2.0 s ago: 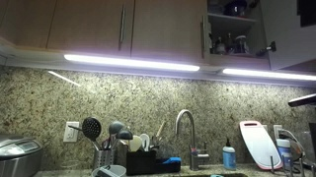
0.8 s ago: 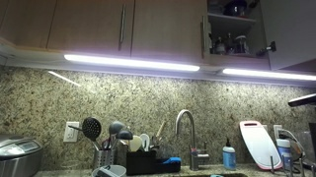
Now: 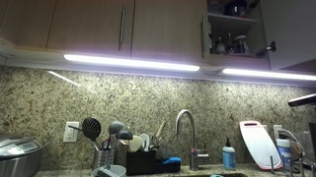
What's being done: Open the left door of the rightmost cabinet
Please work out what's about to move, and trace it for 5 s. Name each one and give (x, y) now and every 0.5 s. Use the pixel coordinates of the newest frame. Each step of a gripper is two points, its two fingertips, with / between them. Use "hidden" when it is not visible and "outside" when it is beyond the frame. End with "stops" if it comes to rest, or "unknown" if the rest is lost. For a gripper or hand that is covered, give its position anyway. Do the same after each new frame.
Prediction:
robot gripper: outside outside outside outside (222, 10)/(227, 9) (223, 11)/(229, 10) (223, 11)/(230, 11) (217, 10)/(224, 10) (212, 9)/(219, 9) (218, 8)/(225, 9) (224, 11)/(230, 12)

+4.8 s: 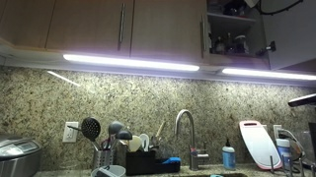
robot gripper: (224, 10)/(231, 11) (222, 12)/(228, 13) (219, 10)/(225, 12) (215, 10)/(220, 12) (211, 11)/(216, 13) (209, 10)/(214, 12) (206, 9)/(211, 11) (204, 8)/(209, 10) (206, 6)/(211, 9) (209, 5)/(214, 8) (214, 3)/(219, 5)

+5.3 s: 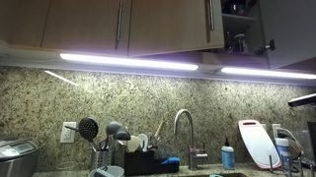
robot gripper: (219, 0)/(223, 2) outside outside outside outside outside (217, 9)/(223, 11) (212, 6)/(218, 9) (210, 4)/(216, 7) outside outside

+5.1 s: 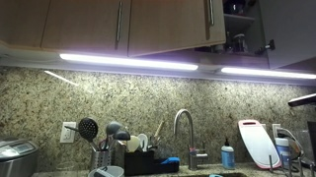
wooden cabinet door with metal handle: (175, 25) (175, 24) (175, 23) (174, 22) (169, 20) stops

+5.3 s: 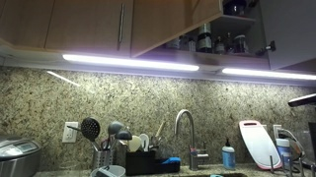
wooden cabinet door with metal handle: (168, 19) (168, 19) (168, 19) (168, 19) (168, 19) (166, 19) (163, 19) (160, 18) (157, 18) stops

